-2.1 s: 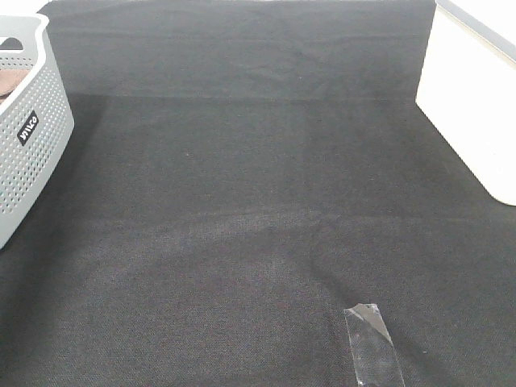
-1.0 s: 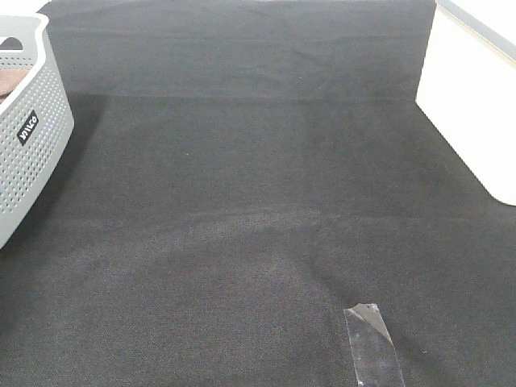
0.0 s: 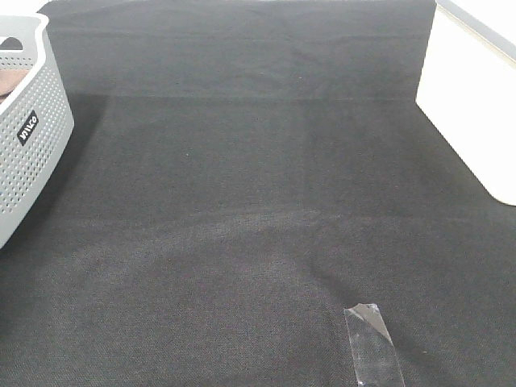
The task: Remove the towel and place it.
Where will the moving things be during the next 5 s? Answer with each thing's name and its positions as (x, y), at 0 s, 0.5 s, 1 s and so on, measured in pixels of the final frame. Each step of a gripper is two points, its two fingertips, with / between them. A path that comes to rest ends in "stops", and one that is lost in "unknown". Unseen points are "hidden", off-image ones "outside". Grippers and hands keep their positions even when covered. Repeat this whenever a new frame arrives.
brown towel: (8, 84) (8, 84) (8, 84) (7, 78) (41, 67) (92, 56) (132, 55) (167, 60) (179, 65) (181, 63) (185, 64)
right gripper: outside outside outside outside outside (432, 153)/(429, 131) (376, 127)/(380, 101) (293, 87)/(307, 56) (273, 65)/(293, 45) (253, 97)/(262, 89) (257, 93)/(263, 87)

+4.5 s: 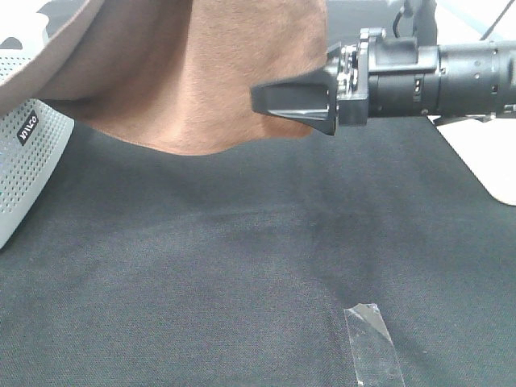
brown towel: (181, 63) (185, 64) (188, 64) (174, 37) (252, 90) (292, 81) (284, 64) (266, 49) (264, 45) (270, 47) (278, 51)
right gripper: (252, 99)/(260, 92) (257, 92)/(263, 87) (262, 86)/(266, 82) outside outside outside outside outside outside outside outside

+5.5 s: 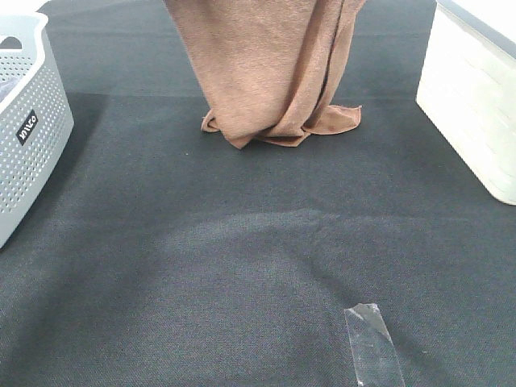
brown towel: (270, 52) (275, 52) (277, 135) (281, 206) (291, 245) (295, 272) (296, 276) stops
left gripper: outside outside outside (63, 213)/(60, 219) outside outside outside outside outside outside (217, 320)/(137, 285)
right gripper: outside outside outside outside outside outside outside (463, 385)/(469, 385) (444, 385)/(459, 385) (435, 382)/(494, 385) (452, 272)/(514, 277)

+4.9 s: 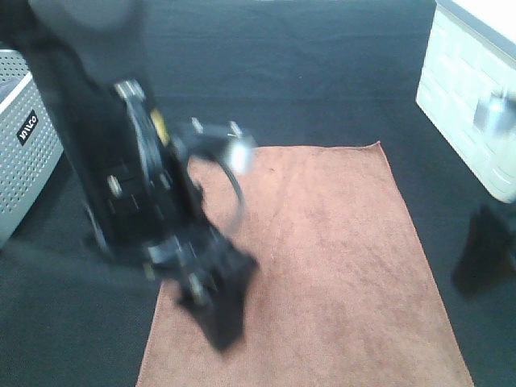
brown towel: (297, 278) (297, 278) (297, 278) (297, 278) (297, 278) (297, 278) (297, 278) (297, 278) (297, 278) (296, 276) (295, 254)
left gripper: (224, 349)/(145, 310) (183, 216)/(106, 196) (152, 138)/(82, 134) (180, 144)/(118, 142) (205, 150)/(152, 150) (224, 155)/(175, 157) (233, 159)/(186, 159) (239, 163)/(198, 162) (209, 169)/(205, 168) (203, 163)/(199, 162) (206, 97)/(202, 96)
right gripper: (460, 292)/(514, 298) (419, 184)/(489, 189) (389, 104)/(447, 114) (379, 133)/(432, 140) (367, 152)/(417, 156) (356, 158)/(402, 158) (347, 158)/(393, 156) (340, 158)/(384, 155) (365, 158)/(369, 157) (362, 149)/(366, 148) (355, 86)/(359, 85)

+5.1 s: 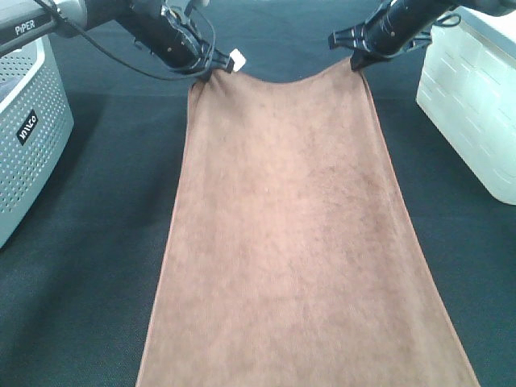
brown towel: (294, 248) (294, 232) (294, 238) (294, 245) (294, 250) (293, 252) stops
left gripper: (206, 79)/(202, 78) (207, 55)/(203, 55) (209, 68)/(205, 68) (210, 84)/(206, 84) (212, 98)/(208, 98) (215, 99)/(205, 98) (223, 95)/(199, 92) (217, 55)/(182, 42) outside outside outside
right gripper: (353, 69)/(357, 69) (355, 44)/(359, 44) (352, 59)/(356, 59) (349, 78)/(353, 78) (346, 93)/(351, 93) (343, 88)/(354, 88) (339, 82)/(360, 80) (343, 28)/(389, 30) outside outside outside

